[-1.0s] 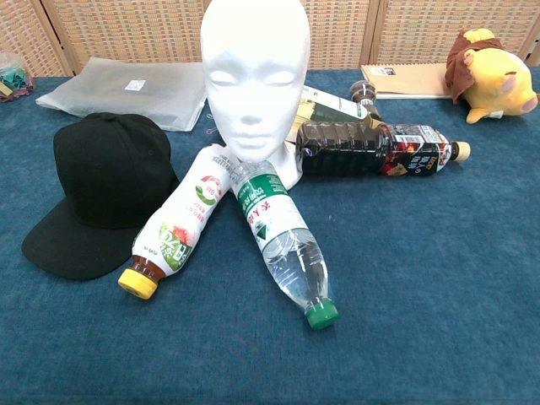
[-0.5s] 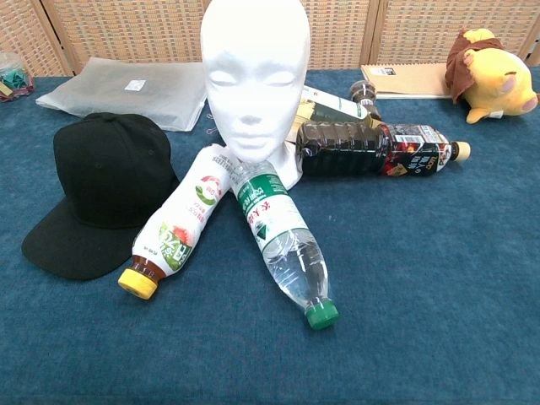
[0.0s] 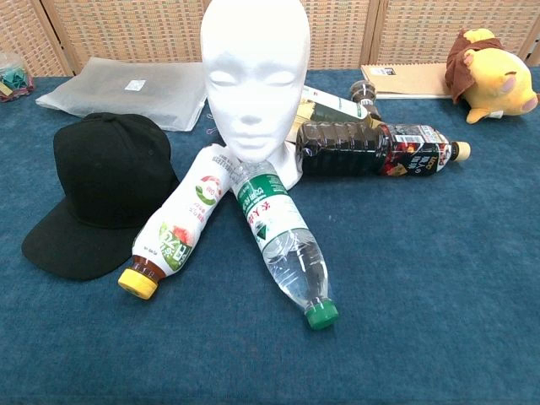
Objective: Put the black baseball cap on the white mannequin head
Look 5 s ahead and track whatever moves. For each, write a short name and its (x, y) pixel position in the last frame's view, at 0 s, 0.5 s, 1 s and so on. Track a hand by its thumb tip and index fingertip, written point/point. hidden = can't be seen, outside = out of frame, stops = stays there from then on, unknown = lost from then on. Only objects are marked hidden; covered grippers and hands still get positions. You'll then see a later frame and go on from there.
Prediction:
black baseball cap: (103, 194) (103, 194) (103, 194) (103, 194) (103, 194) (110, 187) (132, 165) (157, 138) (148, 120) (114, 98) (122, 7)
white bottle with yellow cap: (181, 219) (181, 219) (181, 219) (181, 219) (181, 219) (181, 219) (181, 219) (181, 219) (180, 219) (166, 218) (132, 211)
clear water bottle with green cap: (282, 237) (282, 237) (282, 237) (282, 237) (282, 237) (282, 237) (282, 237) (282, 237) (280, 238) (257, 248) (207, 267)
five-fingered robot hand: outside outside outside (27, 267)/(13, 243) (37, 270)/(25, 245) (51, 259)/(38, 237) (82, 224)/(74, 198) (119, 175)/(128, 140) (111, 152)/(113, 132) (81, 98)/(79, 69) outside

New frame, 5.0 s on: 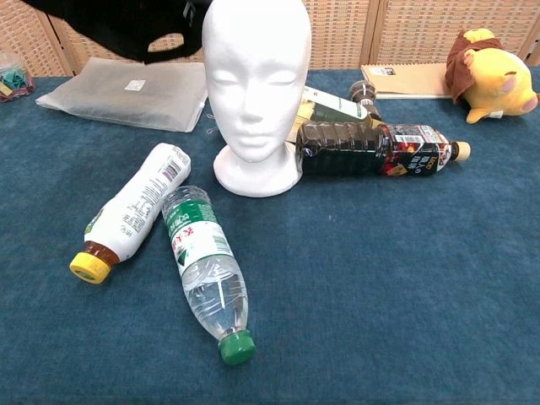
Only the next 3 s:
black baseball cap: (122, 7) (184, 0) (270, 0) (263, 0) (253, 28) (246, 55) (244, 62)
clear water bottle with green cap: (207, 267) (185, 275) stops
five-fingered robot hand: outside outside outside outside (189, 63)/(202, 17) (165, 111)/(209, 25) (46, 105)/(98, 3)

